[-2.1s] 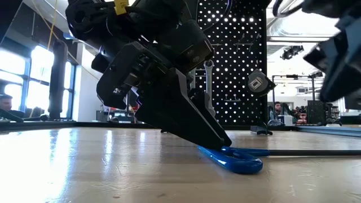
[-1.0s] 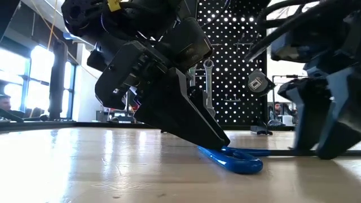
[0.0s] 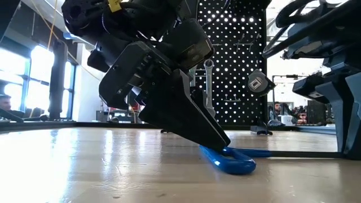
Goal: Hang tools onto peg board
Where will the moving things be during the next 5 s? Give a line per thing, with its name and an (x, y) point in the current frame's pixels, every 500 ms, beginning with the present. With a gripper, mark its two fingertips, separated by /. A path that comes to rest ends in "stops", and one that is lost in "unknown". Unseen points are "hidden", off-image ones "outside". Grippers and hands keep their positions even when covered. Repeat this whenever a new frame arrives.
blue T-handle hex key: (272, 157) (285, 153) (279, 148) (276, 147) (273, 145) (266, 142) (264, 140) (261, 139) (254, 132) (251, 124) (250, 112)
robot's left gripper: (212, 166)/(203, 174) (187, 144)/(177, 146) (207, 118)/(198, 110) (244, 109)/(241, 98) (270, 120)/(281, 122) (280, 143)/(299, 151) (285, 153)/(285, 154) (283, 154)/(283, 154) (282, 140)/(282, 140) (288, 132)/(288, 132) (291, 103)/(291, 103)
robot's right gripper: outside outside (351, 137)/(351, 137) (344, 135)/(344, 135) (338, 134)/(337, 134) (324, 130)/(324, 130) (321, 128)/(321, 128) (342, 132)/(325, 129) (320, 127)/(314, 127) (321, 123)/(309, 124) (310, 117)/(303, 117)

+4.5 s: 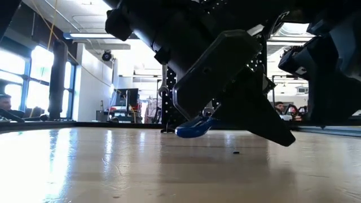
blue T-handle hex key: (251, 124) (250, 112) (248, 100) (257, 95) (257, 50) (254, 6) hidden hidden hidden hidden hidden
robot's left gripper: (288, 132)/(288, 132) (291, 103)/(291, 103) (281, 103)/(282, 104) (244, 54)/(245, 54) (179, 17)/(177, 15) outside outside outside outside outside outside
robot's right gripper: (321, 123)/(309, 124) (310, 117)/(303, 117) (299, 117)/(298, 116) (305, 111)/(304, 111) (281, 69)/(281, 69) (259, 18)/(259, 18) (240, 11)/(240, 11) (238, 12)/(238, 12) (239, 11)/(239, 11) (239, 15)/(240, 15) (239, 16)/(239, 16)

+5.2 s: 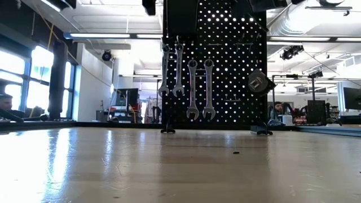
black pegboard: (215, 63) (215, 63) (215, 63) (215, 63) (217, 63) (220, 64) (221, 64) (227, 64) (228, 65) stops
robot's right gripper: (237, 15)/(238, 15) (238, 12)/(243, 11) (240, 9)/(246, 9) (240, 12)/(245, 12) (240, 15)/(244, 16) (242, 19)/(246, 20) (239, 20)/(244, 21) (240, 21)/(244, 22) (239, 23)/(243, 23) (235, 28)/(240, 28) (235, 30)/(240, 31)

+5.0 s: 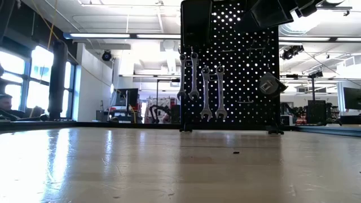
robot's left gripper: outside outside outside outside outside outside (96, 15)/(89, 8) (98, 24)/(90, 17) stops
robot's right gripper: (235, 30)/(240, 31) (235, 31)/(239, 32) (239, 23)/(243, 23) outside outside outside (294, 8)/(287, 14) (281, 27)/(277, 32) (279, 38)/(275, 42) (279, 50)/(275, 53) (279, 50)/(275, 53)

